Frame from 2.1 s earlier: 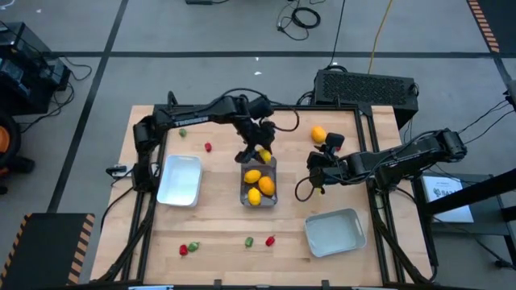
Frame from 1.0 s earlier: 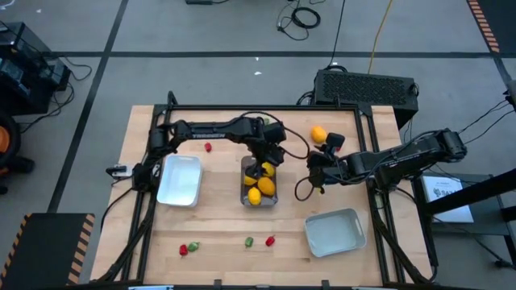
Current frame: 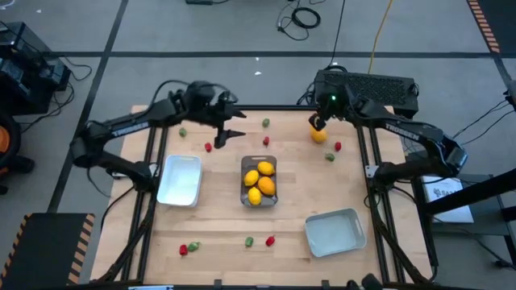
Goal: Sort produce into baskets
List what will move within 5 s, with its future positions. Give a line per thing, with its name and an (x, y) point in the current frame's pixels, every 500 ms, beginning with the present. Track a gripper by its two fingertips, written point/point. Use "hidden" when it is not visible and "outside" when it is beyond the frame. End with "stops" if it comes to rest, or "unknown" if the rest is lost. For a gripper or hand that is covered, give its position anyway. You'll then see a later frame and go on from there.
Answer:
orange fruit: (318, 135) (318, 135) (321, 135) (322, 138) (312, 145) (299, 152) hidden hidden hidden hidden (252, 167)
robot's left gripper: (247, 117)/(246, 134) (253, 120)/(253, 137) (252, 122)/(252, 138) (252, 122)/(252, 138) (252, 123)/(252, 140) (250, 124)/(250, 140) (243, 118)/(245, 134) (242, 128)/(243, 143) (244, 132)/(245, 148) (244, 132)/(245, 147) (250, 153)/(246, 169)
robot's right gripper: (316, 107)/(320, 103) (313, 125)/(320, 118) (314, 141)/(323, 131) (315, 143)/(320, 135) (304, 148)/(308, 139) (285, 167)/(287, 156) (253, 183)/(254, 171) (244, 173)/(246, 161) (245, 168)/(250, 155) (257, 173)/(261, 156) (275, 213)/(275, 195)

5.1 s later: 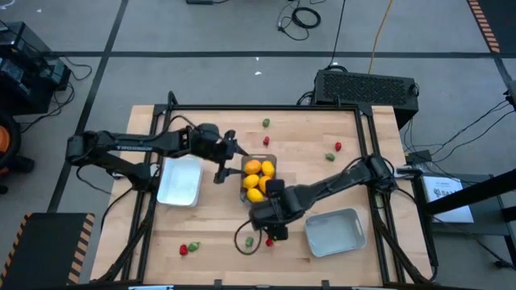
small red pepper: (270, 241) hidden hidden hidden hidden hidden hidden hidden hidden (343, 231) (343, 231)
robot's left gripper: (249, 156)/(245, 173) (237, 169)/(236, 185) (234, 174)/(234, 191) (232, 172)/(232, 189) (226, 165)/(228, 182) (209, 151)/(214, 168) (205, 150)/(210, 167) (208, 152)/(212, 169) (209, 151)/(214, 168) (211, 144)/(216, 161) (211, 139)/(216, 156)
robot's right gripper: (271, 219)/(270, 200) (269, 250)/(259, 234) (271, 250)/(262, 235) (271, 248)/(267, 237) (272, 244)/(271, 240) (299, 230)/(298, 226) (321, 231)/(320, 227) (331, 231)/(333, 224) (319, 210)/(321, 201) (273, 132)/(277, 125) (262, 123)/(268, 120)

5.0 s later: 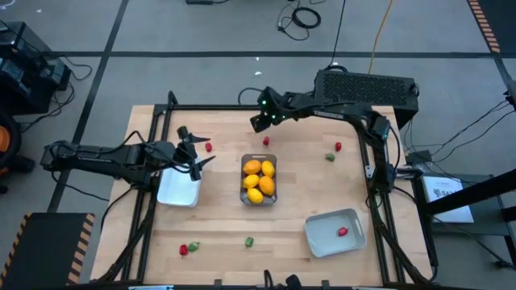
small red pepper: (266, 141) hidden hidden hidden hidden hidden hidden hidden hidden hidden (322, 231)
robot's left gripper: (211, 139)/(216, 156) (212, 141)/(216, 158) (213, 142)/(217, 159) (213, 142)/(217, 159) (213, 142)/(217, 159) (213, 142)/(217, 159) (214, 141)/(218, 158) (224, 136)/(228, 153) (229, 129)/(234, 146) stops
robot's right gripper: (262, 123)/(268, 120) (264, 135)/(270, 131) (263, 139)/(269, 136) (266, 144)/(273, 141) (264, 142)/(267, 139) (273, 148)/(275, 144) (292, 189)/(293, 184) (326, 210)/(329, 206) (335, 222)/(337, 217) (334, 226)/(337, 219) (322, 191)/(326, 184)

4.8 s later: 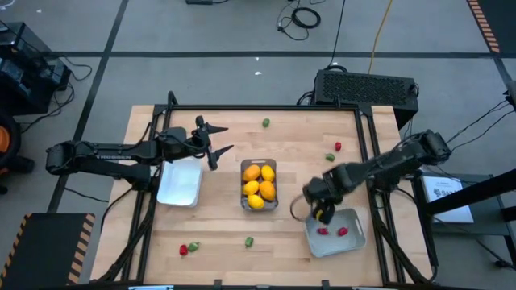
robot's right gripper: (326, 209)/(330, 202) (326, 151)/(332, 147) (334, 144)/(342, 142) (334, 148)/(342, 147) (331, 145)/(338, 144) (325, 136)/(330, 130) (336, 156)/(333, 150) (336, 152)/(331, 146) (335, 156)/(331, 150) (337, 160)/(333, 153) (340, 151)/(339, 149)

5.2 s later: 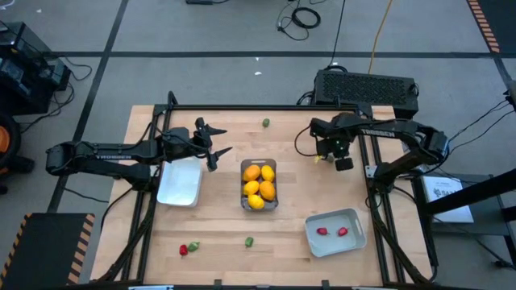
robot's left gripper: (228, 131)/(233, 148) (228, 131)/(233, 148) (228, 131)/(233, 148) (224, 132)/(230, 148) (201, 126)/(213, 134) (201, 140)/(213, 146) (203, 144)/(214, 150) (207, 145)/(212, 149) (225, 135)/(227, 138) (249, 135)/(250, 139) (258, 148)/(257, 152)
robot's right gripper: (340, 154)/(339, 152) (313, 193)/(314, 191) (330, 226)/(334, 223) (331, 223)/(337, 215) (312, 200)/(314, 190) (307, 200)/(307, 190) (305, 201)/(304, 190) (301, 202)/(301, 191) (299, 193)/(301, 183) (307, 178)/(312, 170) (307, 170)/(312, 162)

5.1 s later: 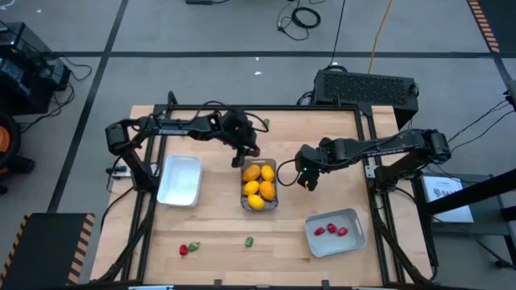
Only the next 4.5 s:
small red pepper: hidden hidden (291, 218) (315, 234) (315, 236) (315, 238) (316, 240) (316, 242) hidden hidden
robot's left gripper: (260, 151)/(259, 155) (275, 188)/(272, 193) (296, 217)/(294, 223) (321, 233)/(319, 239) (325, 227)/(323, 239) (283, 203)/(280, 218) (200, 214)/(202, 228) (181, 245)/(185, 259) stops
robot's right gripper: (307, 169)/(312, 161) (312, 165)/(317, 157) (317, 152)/(323, 145) (318, 157)/(324, 149) (319, 156)/(324, 148) (317, 158)/(323, 149) (292, 193)/(293, 182) (283, 215)/(283, 203) (286, 225)/(285, 213) (286, 225)/(286, 213)

